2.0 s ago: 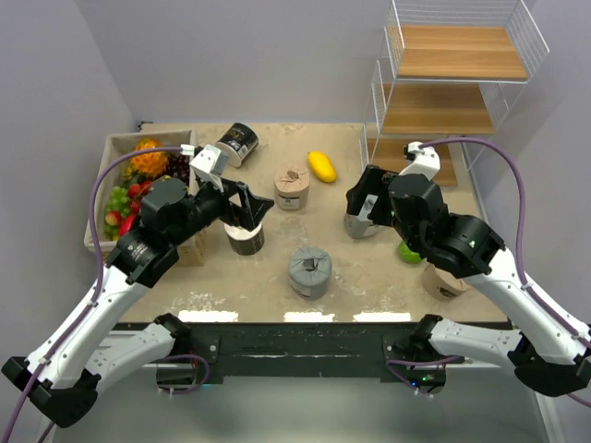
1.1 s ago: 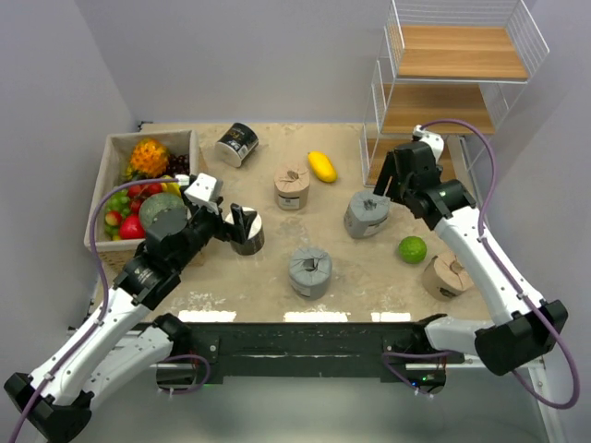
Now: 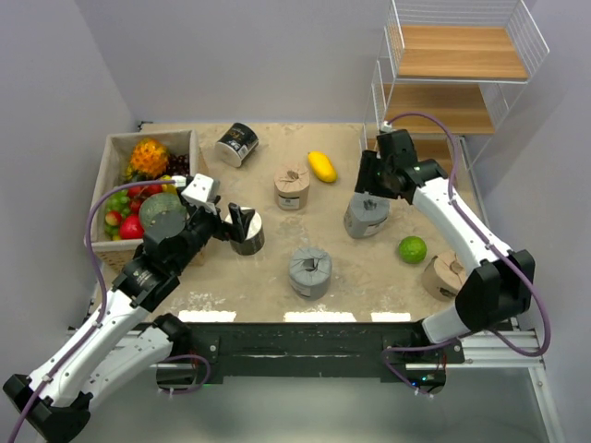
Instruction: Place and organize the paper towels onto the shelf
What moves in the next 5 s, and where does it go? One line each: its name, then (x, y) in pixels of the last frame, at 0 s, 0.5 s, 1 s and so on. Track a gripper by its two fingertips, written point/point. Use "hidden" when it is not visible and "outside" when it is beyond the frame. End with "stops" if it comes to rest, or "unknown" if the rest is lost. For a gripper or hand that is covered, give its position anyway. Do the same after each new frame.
gray wrapped paper roll: (310, 272) (310, 272) (310, 272) (310, 272) (306, 254) (301, 232) (378, 117) (439, 72) (494, 50) (499, 41) (490, 33)
robot's right gripper: (356, 189)/(375, 192) (316, 237)/(337, 235) (311, 264)/(334, 261) (314, 265)/(333, 264) (317, 264)/(328, 264) (314, 225)/(324, 225) (394, 104)/(406, 108) (476, 60)/(487, 68) (517, 50)/(524, 59) (510, 43)/(518, 54) (516, 18)/(528, 40)

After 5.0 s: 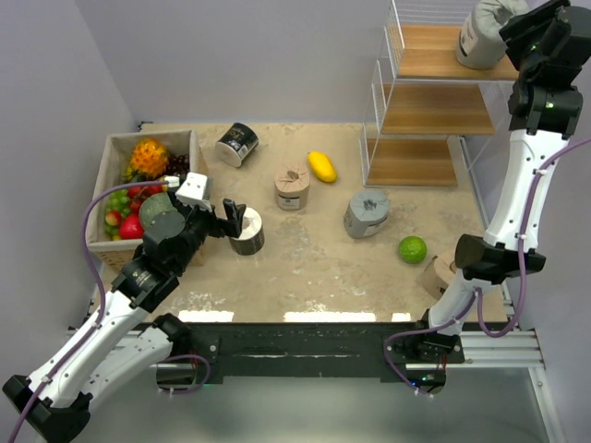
gray wrapped paper roll: (367, 214) (367, 214) (367, 214) (367, 214) (367, 214) (367, 214) (367, 214) (367, 214) (360, 213) (342, 218) (328, 225)
robot's left gripper: (209, 195)/(244, 204) (210, 196)/(244, 205) (210, 196)/(245, 205) (214, 197)/(249, 206) (213, 197)/(248, 206) (233, 195)/(264, 206) (323, 180)/(347, 198) (344, 191)/(365, 203) (334, 200)/(354, 209) (297, 204)/(322, 210) (320, 189)/(344, 197)
robot's right gripper: (516, 18)/(528, 40) (512, 26)/(526, 48) (453, 142)/(471, 157) (371, 208)/(390, 214) (362, 196)/(382, 199) (380, 178)/(400, 182) (408, 176)/(430, 184) (414, 177)/(437, 185) (416, 179)/(438, 187) (401, 195)/(424, 201) (394, 198)/(415, 204)

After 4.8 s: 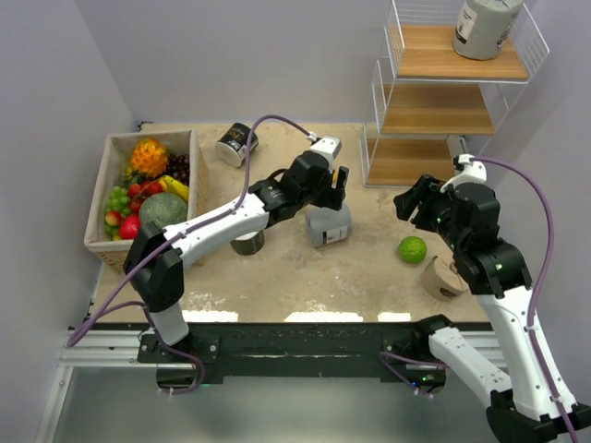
gray wrapped paper roll: (329, 224) (325, 225) (325, 225) (324, 226) (322, 228) (322, 225) (344, 232) (352, 234) (352, 234) (352, 233) (366, 191)
robot's left gripper: (318, 187)/(344, 195) (308, 203)/(330, 210) (278, 210)/(301, 214) (270, 206)/(295, 210) (254, 208)/(280, 214) (237, 208)/(265, 215) (224, 202)/(255, 209) stops
robot's right gripper: (396, 197)/(418, 203) (370, 204)/(389, 209) (347, 208)/(361, 213) (335, 215)/(345, 220) (327, 221)/(333, 224) (322, 222)/(330, 222) (339, 225)/(352, 222) (343, 212)/(367, 208) (355, 213)/(378, 215) (355, 223)/(377, 224) (359, 228)/(371, 229)

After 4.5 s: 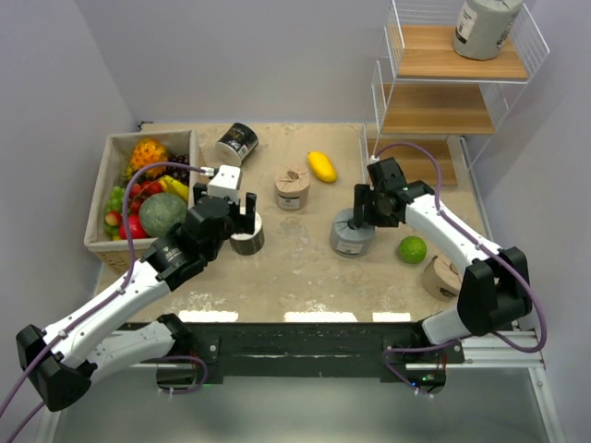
gray wrapped paper roll: (352, 234) (366, 191) (380, 148) (397, 105) (435, 60) (456, 37) (448, 34) (435, 30) (429, 26) (426, 21) (426, 21)
robot's right gripper: (355, 223)/(377, 224) (359, 228)/(371, 229) (371, 185)/(383, 187) (415, 97)/(428, 101) (457, 57)/(472, 64) (478, 40)/(490, 49) (456, 39)/(467, 50) (448, 23)/(464, 42) (458, 6)/(475, 27) (461, 38)/(484, 56) (428, 161)/(451, 174)

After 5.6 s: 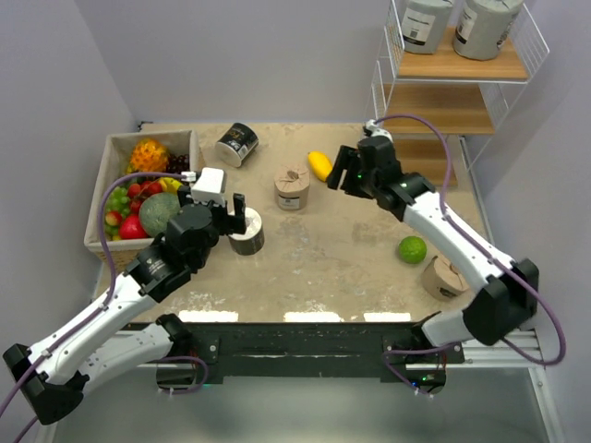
brown wrapped paper roll: (292, 187) (292, 187) (292, 187) (294, 189) (310, 212) (311, 214) (315, 220) (332, 243) (332, 243) (333, 243) (337, 237)
robot's right gripper: (328, 180)/(350, 185) (294, 163)/(317, 167) (294, 171)/(317, 172) (300, 180)/(316, 182) (328, 219)/(349, 221) (316, 200)/(334, 200) (325, 223)/(341, 223) (349, 244)/(370, 245) (339, 231)/(362, 233) (341, 235)/(359, 236) (344, 233)/(355, 234)

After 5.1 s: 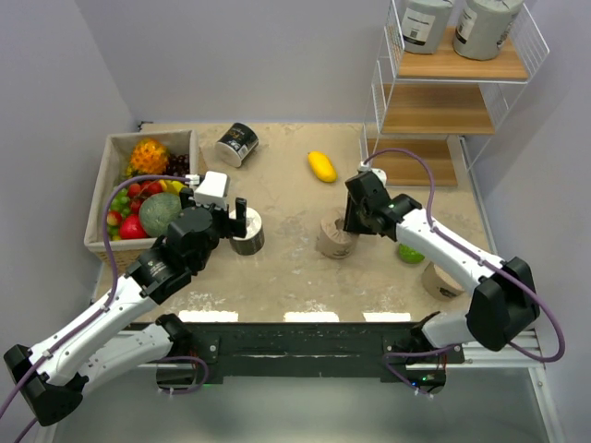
brown wrapped paper roll: (338, 234) (396, 179) (427, 142) (426, 138) (427, 131) (428, 115) (422, 111) (413, 110) stops
robot's right gripper: (349, 225)/(359, 226) (419, 176)/(428, 181) (444, 138)/(451, 144) (444, 132)/(450, 139) (448, 127)/(455, 135) (448, 113)/(454, 121) (443, 104)/(448, 113) (435, 90)/(442, 104) (440, 87)/(447, 102) (437, 121)/(441, 129) (419, 110)/(423, 117)

